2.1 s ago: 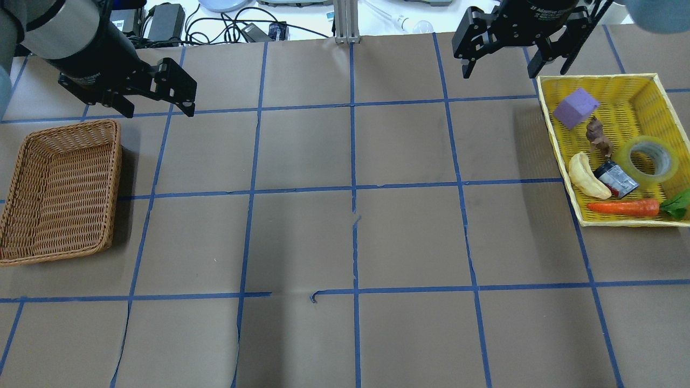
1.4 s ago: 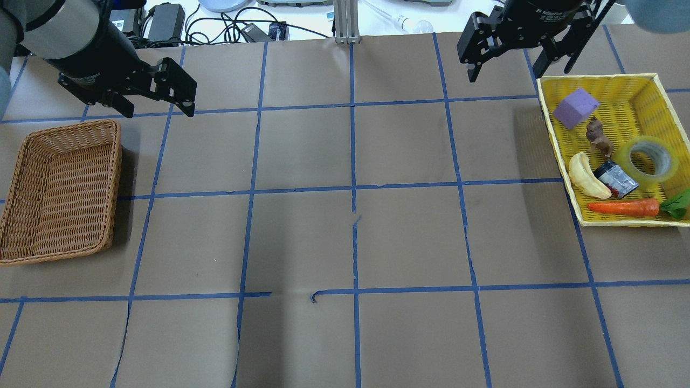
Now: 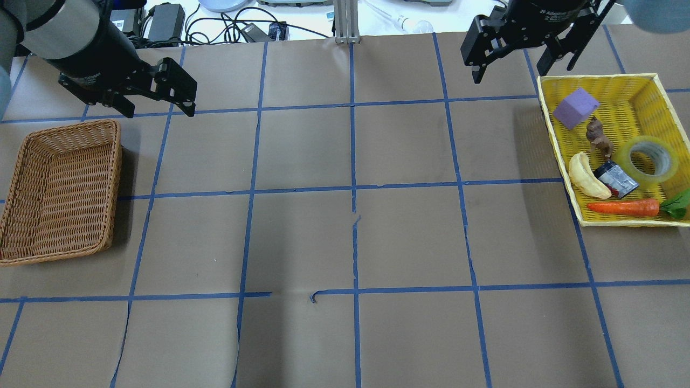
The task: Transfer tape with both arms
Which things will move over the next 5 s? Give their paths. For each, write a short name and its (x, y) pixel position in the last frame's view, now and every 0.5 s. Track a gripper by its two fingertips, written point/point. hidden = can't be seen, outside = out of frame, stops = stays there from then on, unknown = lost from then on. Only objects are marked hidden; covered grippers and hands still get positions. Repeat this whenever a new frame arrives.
yellow tape roll: (648, 161) (648, 161) (648, 161) (648, 161) (648, 161) (647, 161) (647, 161) (651, 146) (604, 109) (500, 98) (397, 128)
robot's right gripper: (478, 78)/(538, 72) (497, 72)/(556, 65) (578, 76)/(626, 60) (656, 113)/(688, 92) (661, 150)/(680, 122) (655, 156)/(671, 131) (651, 153)/(658, 143) (660, 139)/(665, 133) (635, 93)/(642, 86) (516, 79)/(525, 76) (410, 124)/(419, 122)

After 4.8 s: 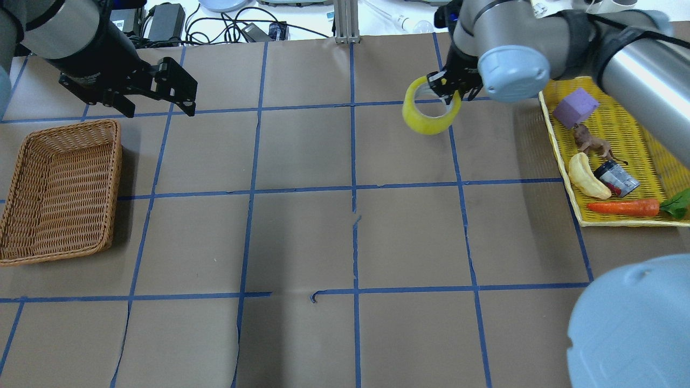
yellow tape roll: (431, 105) (365, 157) (350, 198) (351, 217) (351, 217) (351, 217) (351, 217) (351, 217) (353, 216) (354, 216) (345, 211)
robot's left gripper: (136, 113)/(191, 111) (135, 114)/(191, 111) (136, 114)/(191, 112) (135, 115)/(190, 113) (136, 115)/(192, 112) (182, 123)/(233, 119) (282, 149)/(326, 145) (319, 191)/(359, 189) (320, 199)/(360, 198) (321, 210)/(354, 210) (329, 215)/(338, 215)
robot's right gripper: (450, 100)/(459, 98) (382, 151)/(391, 150) (364, 196)/(373, 194) (362, 209)/(380, 204) (383, 148)/(426, 142) (472, 85)/(528, 79) (489, 78)/(547, 72) (480, 73)/(537, 67) stops

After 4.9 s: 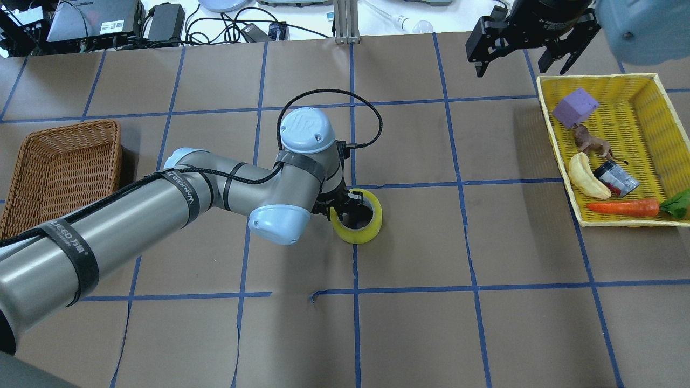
yellow tape roll: (356, 216) (293, 189) (208, 169) (84, 169) (58, 181) (67, 185) stops
robot's left gripper: (328, 216)/(342, 216) (298, 198)/(307, 198) (183, 161)/(193, 160) (53, 170)/(62, 171) (32, 179)/(40, 179) (44, 179)/(54, 180) (32, 147)/(67, 151) (76, 104)/(116, 106) (149, 84)/(198, 87) (165, 91)/(221, 99) (139, 95)/(198, 101)

